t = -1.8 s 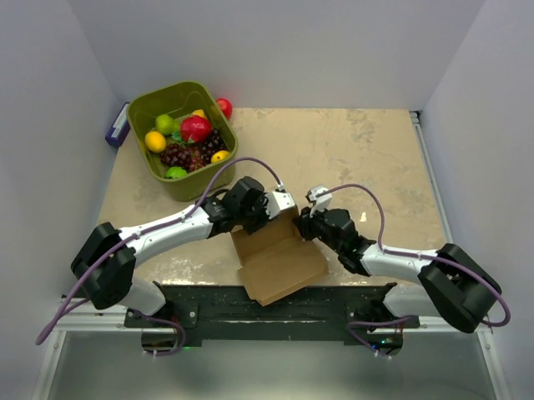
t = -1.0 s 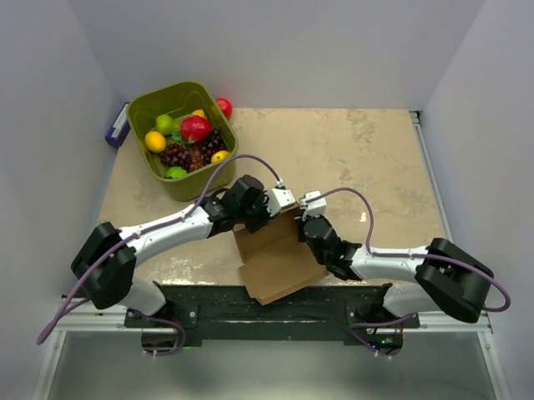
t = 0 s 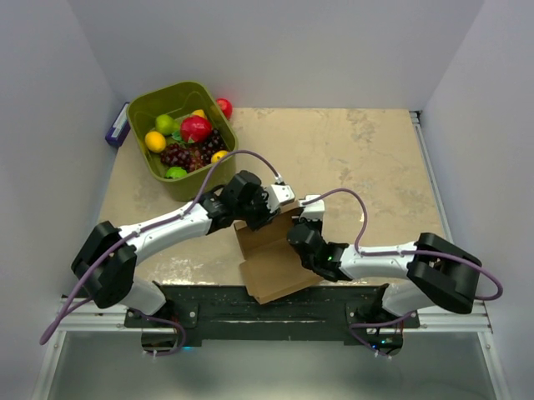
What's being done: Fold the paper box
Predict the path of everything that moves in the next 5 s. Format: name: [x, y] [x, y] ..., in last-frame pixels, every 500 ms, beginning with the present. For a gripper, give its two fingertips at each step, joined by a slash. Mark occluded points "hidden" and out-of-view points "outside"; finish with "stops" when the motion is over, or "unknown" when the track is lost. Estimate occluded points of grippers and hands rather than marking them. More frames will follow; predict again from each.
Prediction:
brown cardboard box: [279, 254] [277, 255] [276, 256] [277, 255] [276, 254] [278, 247] [273, 239] [271, 235] [270, 234] [279, 217] [283, 215]
robot's left gripper: [267, 214]/[270, 221] [262, 218]/[265, 225] [260, 219]/[263, 225] [260, 218]/[263, 225] [261, 217]/[264, 223] [257, 216]/[261, 221] [252, 213]/[256, 217] [251, 211]/[255, 215] [243, 204]/[255, 214] [240, 184]/[262, 202] [251, 182]/[267, 207]
robot's right gripper: [303, 214]/[306, 214] [300, 220]/[313, 219] [296, 225]/[311, 223] [297, 224]/[301, 223] [297, 223]/[302, 222] [295, 214]/[322, 213] [311, 222]/[338, 228] [294, 247]/[313, 252] [293, 241]/[295, 241] [306, 223]/[306, 223] [311, 209]/[311, 209]

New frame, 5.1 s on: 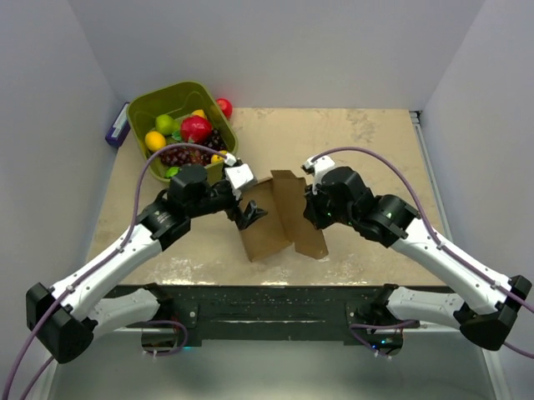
brown cardboard box: [283, 216] [272, 247] [268, 260] [271, 254] [277, 243] [271, 229] [271, 218] [270, 218] [270, 223] [272, 226] [273, 222]
robot's left gripper: [253, 183]/[267, 211] [256, 190]/[264, 221] [266, 210]/[268, 223] [268, 222]/[268, 222] [268, 209]/[268, 209] [261, 199]/[261, 199] [256, 191]/[256, 191] [252, 191]/[252, 191] [251, 198]/[251, 198] stops
robot's right gripper: [306, 213]/[306, 213] [296, 237]/[296, 237] [292, 243]/[292, 243] [294, 241]/[295, 241] [281, 225]/[300, 208] [294, 194]/[322, 181] [310, 180]/[339, 173] [314, 190]/[340, 185] [303, 216]/[324, 210] [294, 209]/[310, 202] [301, 203]/[304, 202]

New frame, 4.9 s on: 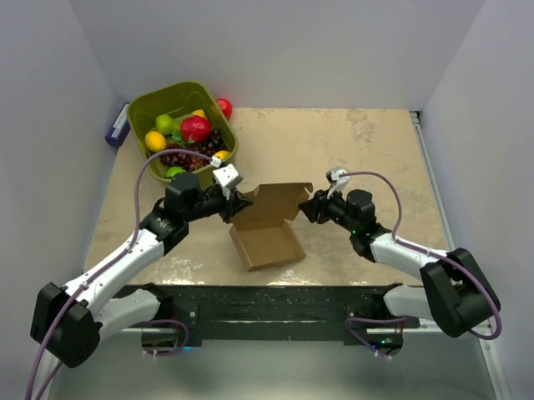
brown cardboard box: [271, 226] [277, 209] [285, 198] [292, 202] [289, 216] [286, 226] [286, 231] [286, 228] [284, 215] [282, 207] [276, 206]
robot's left gripper: [252, 201]/[252, 201] [254, 193]/[254, 193] [259, 186]/[259, 186] [266, 192]/[266, 192] [264, 199]/[264, 199] [261, 201]/[261, 201] [261, 205]/[261, 205] [258, 202]/[261, 208] [244, 193]/[255, 205] [243, 179]/[256, 189] [239, 166]/[253, 177]
robot's right gripper: [299, 205]/[305, 202] [305, 200]/[305, 200] [301, 191]/[301, 191] [304, 186]/[308, 185] [305, 194]/[326, 189] [313, 206]/[333, 202] [321, 203]/[331, 201] [324, 204]/[324, 204] [327, 204]/[327, 204] [326, 204]/[326, 204] [320, 203]/[320, 203]

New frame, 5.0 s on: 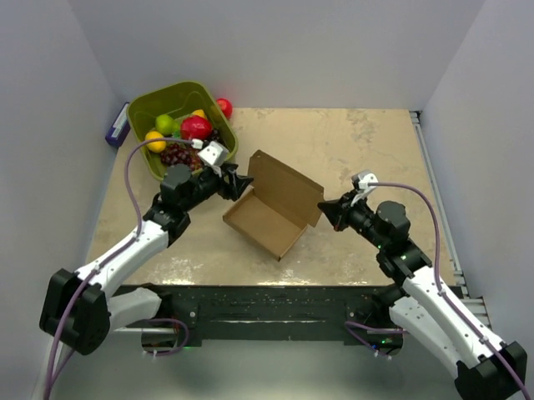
brown cardboard box: [275, 206] [269, 213] [265, 218] [265, 219] [269, 217] [279, 213] [285, 206] [290, 205] [293, 213] [293, 212] [287, 199]
robot's left gripper: [238, 166]/[252, 177] [227, 172]/[243, 183] [224, 173]/[240, 183] [231, 175]/[240, 182] [238, 180]/[238, 180] [250, 183]/[250, 183] [257, 177]/[257, 177] [260, 180]/[260, 180] [263, 190]/[263, 190] [267, 196]/[267, 196] [263, 171]/[263, 171]
robot's right gripper: [320, 203]/[320, 203] [315, 206]/[315, 206] [313, 207]/[313, 207] [312, 209]/[312, 209] [313, 208]/[313, 208] [324, 192]/[324, 192] [322, 182]/[322, 182] [323, 187]/[323, 187] [326, 195]/[326, 195] [329, 204]/[329, 204] [320, 186]/[320, 186]

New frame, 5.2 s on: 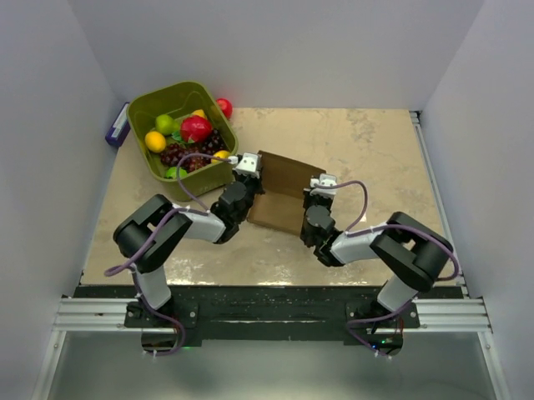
brown cardboard box: [285, 193] [285, 190] [288, 199] [290, 212] [292, 223] [290, 227] stops
robot's left gripper: [264, 166]/[264, 166] [261, 174]/[261, 174] [262, 186]/[262, 186] [263, 199]/[263, 199] [265, 216]/[265, 216] [254, 227]/[265, 234] [240, 221]/[257, 232] [242, 188]/[262, 199] [260, 190]/[275, 199] [264, 200]/[275, 209] [268, 215]/[279, 224]
robot's right gripper: [318, 181]/[318, 181] [317, 181]/[317, 181] [319, 183]/[319, 183] [313, 202]/[322, 203] [306, 213]/[328, 214] [307, 230]/[330, 230] [315, 233]/[337, 234] [317, 205]/[340, 203] [305, 194]/[324, 192] [300, 207]/[315, 205] [301, 222]/[315, 221]

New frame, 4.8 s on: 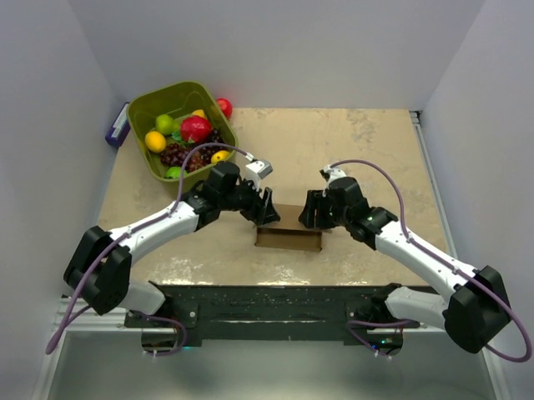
brown cardboard box: [290, 227] [289, 233] [289, 242] [290, 244] stops
robot's left gripper: [268, 209]/[279, 218] [267, 217]/[278, 225] [266, 223]/[277, 231] [258, 211]/[273, 221] [241, 226]/[258, 235] [241, 240]/[256, 245] [243, 243]/[256, 248] [244, 247]/[255, 251] [245, 241]/[256, 245] [247, 250]/[257, 252] [248, 249]/[259, 251]
robot's right gripper: [300, 218]/[315, 217] [301, 223]/[315, 222] [303, 229]/[316, 228] [307, 227]/[327, 226] [311, 232]/[330, 232] [317, 245]/[330, 245] [318, 246]/[325, 247] [318, 249]/[322, 249] stops

